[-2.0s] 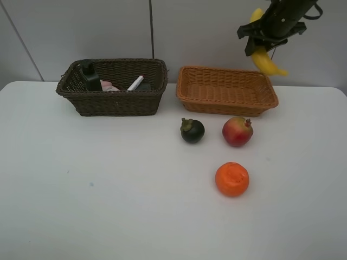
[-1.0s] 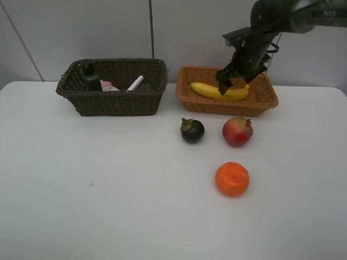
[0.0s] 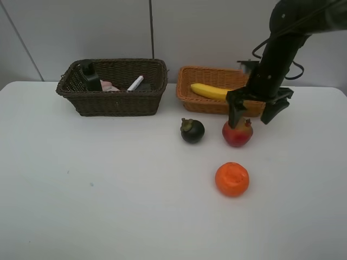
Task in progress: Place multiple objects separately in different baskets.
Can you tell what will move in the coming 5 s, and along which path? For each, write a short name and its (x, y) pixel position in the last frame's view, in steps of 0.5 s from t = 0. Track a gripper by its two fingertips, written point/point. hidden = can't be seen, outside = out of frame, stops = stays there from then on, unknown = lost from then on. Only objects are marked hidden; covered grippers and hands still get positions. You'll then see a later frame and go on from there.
red pomegranate: (237, 132) (238, 132) (239, 132) (240, 126) (243, 94) (244, 77) (247, 80) (253, 89) (255, 92) stops
black robot gripper: (233, 128)/(265, 123) (228, 135)/(259, 131) (224, 140)/(255, 133) (224, 136)/(254, 127) (225, 102)/(258, 93) (227, 85)/(259, 76) (233, 79)/(265, 74) (241, 73)/(276, 72) (236, 112)/(274, 106) (226, 162)/(265, 146) (220, 172)/(256, 153)

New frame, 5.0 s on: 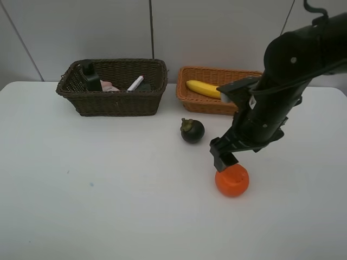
yellow banana: (215, 90) (215, 90) (215, 90) (215, 90) (215, 88) (214, 85) (214, 83) stops
orange fruit: (232, 179) (232, 179) (233, 180) (234, 182) (232, 154) (231, 124) (230, 94) (227, 93) stops
black robot gripper: (220, 171)/(256, 152) (217, 188)/(251, 167) (217, 202)/(252, 180) (223, 203)/(251, 183) (222, 167)/(250, 153) (220, 130)/(249, 122) (218, 93)/(247, 91) (218, 89)/(250, 87) (206, 87)/(240, 87) (182, 117)/(216, 108) (180, 128)/(212, 117)

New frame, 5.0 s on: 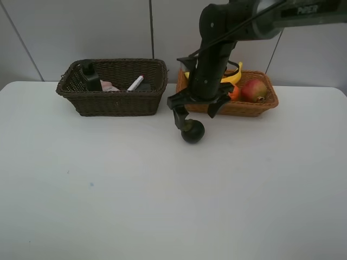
dark mangosteen: (192, 131) (192, 131) (192, 131) (194, 129) (209, 78) (240, 71) (242, 93) stops
black robot gripper: (181, 129)/(211, 118) (177, 143)/(207, 131) (180, 145)/(207, 133) (184, 141)/(206, 131) (195, 88)/(220, 82) (227, 73)/(252, 72) (232, 78)/(263, 78) (256, 79)/(293, 78) (298, 86)/(342, 86) outside outside

